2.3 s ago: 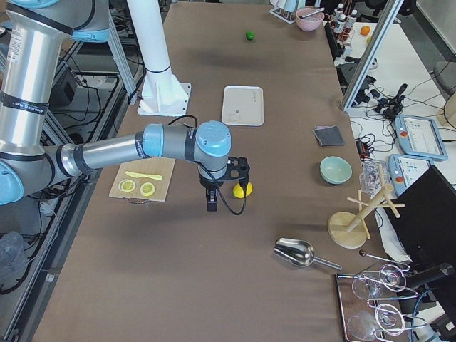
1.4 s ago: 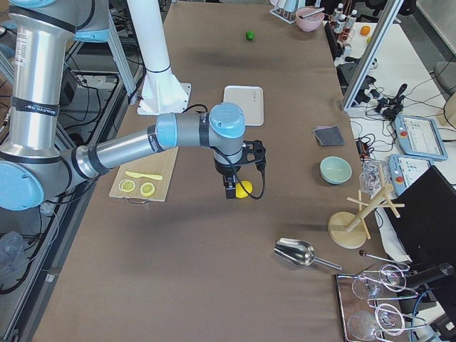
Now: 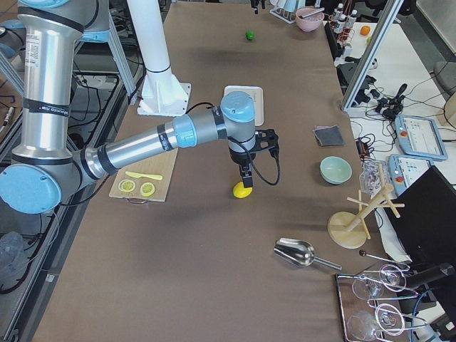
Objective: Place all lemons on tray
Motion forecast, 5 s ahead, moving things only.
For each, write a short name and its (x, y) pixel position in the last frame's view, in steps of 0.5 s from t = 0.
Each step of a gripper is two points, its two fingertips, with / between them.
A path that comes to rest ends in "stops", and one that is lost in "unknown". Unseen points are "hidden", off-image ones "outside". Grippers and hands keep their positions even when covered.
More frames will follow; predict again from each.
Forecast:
green lime: (250, 35) (250, 35) (250, 35) (254, 41) (259, 49) (262, 58) (251, 83) hidden hidden (249, 95) (249, 95)
robot's left gripper: (257, 20)/(251, 25) (248, 34)/(241, 39) (248, 39)/(240, 43) (248, 44)/(242, 46) (254, 47)/(250, 48) (260, 67)/(257, 68) (249, 92)/(247, 93) (246, 94)/(242, 96) (257, 65)/(252, 67) (262, 43)/(256, 45) (262, 42)/(256, 44)
robot's right gripper: (243, 164)/(248, 186) (244, 164)/(249, 185) (244, 164)/(249, 185) (244, 165)/(248, 185) (243, 165)/(248, 186) (243, 166)/(247, 186) (243, 166)/(248, 186) (247, 163)/(252, 183) (253, 159)/(260, 177) (251, 171)/(261, 188) (243, 177)/(252, 193)

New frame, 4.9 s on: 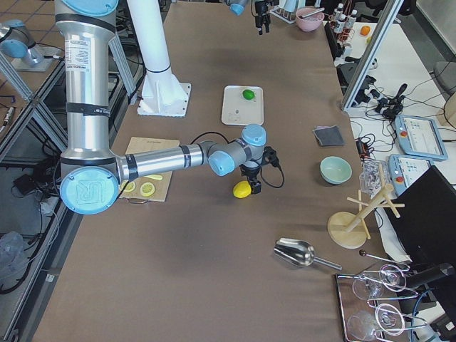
yellow lemon: (242, 190) (242, 190) (248, 172) (251, 149) (248, 116) (250, 113) stops
robot's left gripper: (262, 42)/(256, 44) (262, 42)/(256, 44) (262, 42)/(256, 44) (262, 42)/(256, 44) (262, 42)/(256, 44) (262, 42)/(256, 44) (263, 40)/(257, 43) (267, 22)/(262, 27) (261, 9)/(257, 13) (257, 6)/(254, 12) (248, 9)/(246, 13)
robot's right gripper: (244, 176)/(253, 193) (238, 181)/(246, 196) (241, 177)/(247, 187) (250, 141)/(253, 152) (247, 111)/(246, 120) (252, 103)/(250, 114) (263, 113)/(265, 125) (272, 150)/(278, 165) (255, 198)/(261, 218) (248, 209)/(250, 233) (239, 219)/(241, 244)

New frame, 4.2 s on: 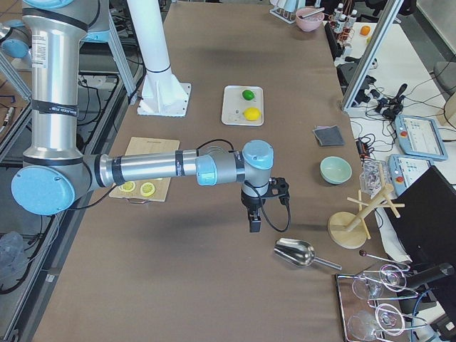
robot's left gripper: (258, 6)/(255, 12) (252, 8)/(249, 13) (248, 8)/(246, 12) (247, 1)/(245, 7) stops
robot's right gripper: (249, 208)/(253, 230) (244, 212)/(246, 237) (237, 222)/(239, 247) (236, 223)/(238, 248) (236, 222)/(238, 247) (236, 220)/(239, 245) (236, 218)/(239, 242) (236, 216)/(239, 241) (236, 215)/(239, 239) stops

